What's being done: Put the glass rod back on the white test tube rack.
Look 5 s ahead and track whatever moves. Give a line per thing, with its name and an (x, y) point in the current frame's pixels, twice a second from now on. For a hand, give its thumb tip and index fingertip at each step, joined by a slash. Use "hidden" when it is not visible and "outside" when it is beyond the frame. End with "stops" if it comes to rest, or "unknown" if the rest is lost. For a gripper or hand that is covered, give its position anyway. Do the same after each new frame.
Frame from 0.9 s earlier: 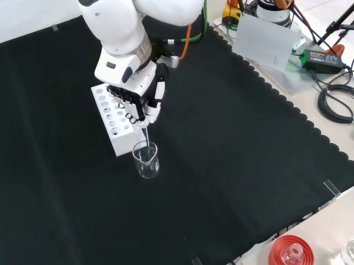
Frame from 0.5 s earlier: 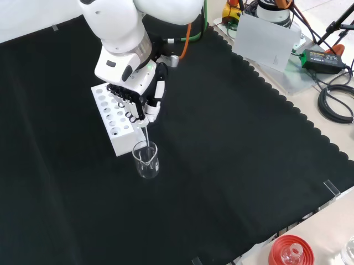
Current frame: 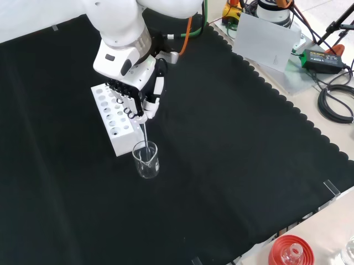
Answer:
glass rod: (145, 132) (146, 127) (143, 116) (133, 102) (124, 88) (114, 78) (107, 74) (106, 77) (106, 83) (103, 85) (102, 84)
white five-fingered robot hand: (148, 115)/(141, 121) (150, 111)/(142, 116) (147, 97)/(140, 102) (138, 82)/(130, 87) (129, 67)/(120, 72) (118, 57)/(109, 62) (111, 55)/(102, 59) (109, 58)/(99, 62) (109, 63)/(100, 68) (105, 65)/(96, 70) (103, 64)/(94, 68)

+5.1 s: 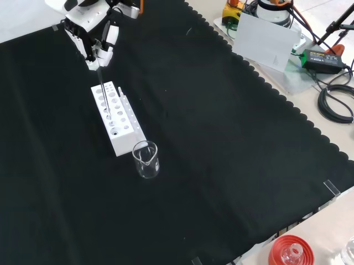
glass rod: (102, 84) (106, 92) (104, 100) (104, 103) (104, 106) stops
white five-fingered robot hand: (103, 63)/(93, 68) (107, 70)/(98, 75) (103, 79)/(94, 83) (102, 83)/(93, 87) (100, 87)/(91, 91) (99, 90)/(87, 95) (99, 90)/(81, 97) (98, 89)/(71, 98) (98, 83)/(56, 95) (101, 75)/(57, 87) (103, 67)/(58, 79)

